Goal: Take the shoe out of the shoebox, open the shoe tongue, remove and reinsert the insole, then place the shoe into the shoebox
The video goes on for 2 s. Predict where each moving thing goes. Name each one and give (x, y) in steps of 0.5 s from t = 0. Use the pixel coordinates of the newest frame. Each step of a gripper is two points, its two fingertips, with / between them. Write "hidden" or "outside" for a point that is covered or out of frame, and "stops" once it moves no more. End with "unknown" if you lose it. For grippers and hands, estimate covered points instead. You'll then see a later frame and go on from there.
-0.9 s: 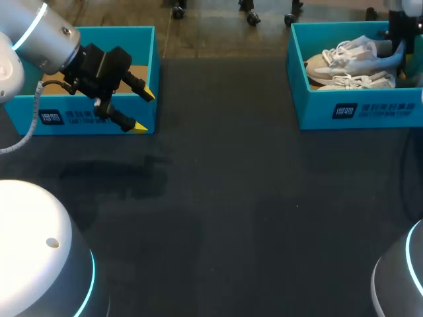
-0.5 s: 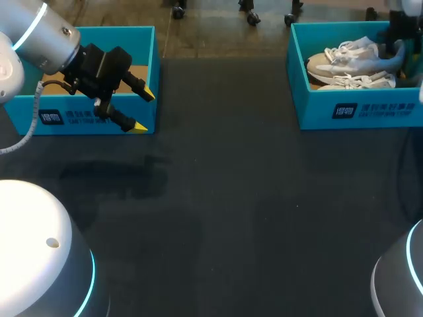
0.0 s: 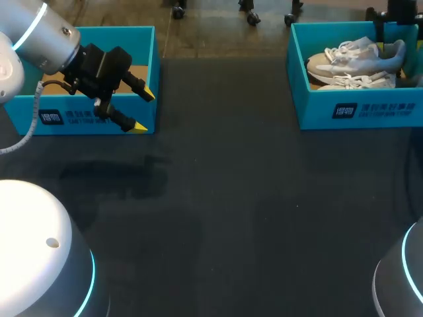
robot's left gripper: (151, 102)/(145, 130) (147, 94)/(152, 118) (125, 85)/(146, 100) (116, 89)/(148, 95) (108, 84)/(143, 84)
robot's right gripper: (384, 49)/(415, 47) (382, 49)/(414, 46) (379, 48)/(412, 47) (376, 57)/(411, 55) (376, 59)/(411, 57)

